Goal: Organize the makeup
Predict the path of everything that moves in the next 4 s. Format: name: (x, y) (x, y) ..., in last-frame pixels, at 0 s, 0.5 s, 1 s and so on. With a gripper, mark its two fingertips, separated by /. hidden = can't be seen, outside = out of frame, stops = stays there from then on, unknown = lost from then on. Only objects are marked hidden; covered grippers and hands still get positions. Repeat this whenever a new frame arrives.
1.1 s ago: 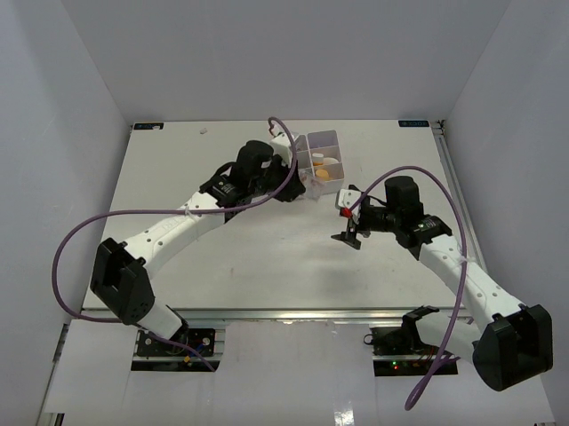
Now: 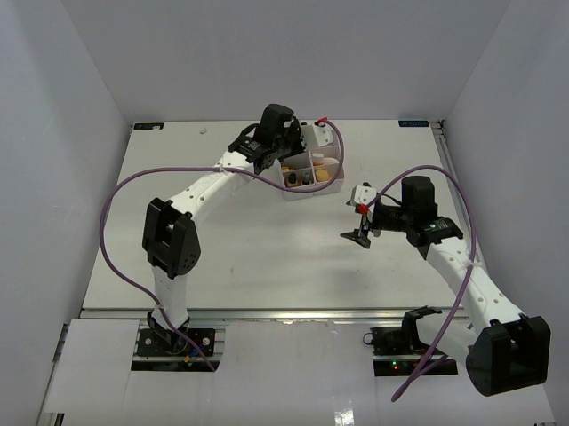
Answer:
robot's left gripper: (292, 138)/(293, 143) (284, 134)/(285, 139) (285, 144)/(287, 148) (287, 142)/(288, 147) (287, 146)/(288, 150) (282, 145)/(284, 149) (283, 141)/(288, 159) (282, 121)/(295, 147) (244, 162)/(269, 181)
robot's right gripper: (340, 233)/(346, 204) (342, 232)/(349, 203) (342, 232)/(349, 203) (342, 232)/(349, 203) (342, 232)/(349, 203) (342, 232)/(349, 203) (342, 232)/(349, 203) (345, 230)/(353, 202) (373, 210)/(393, 194)

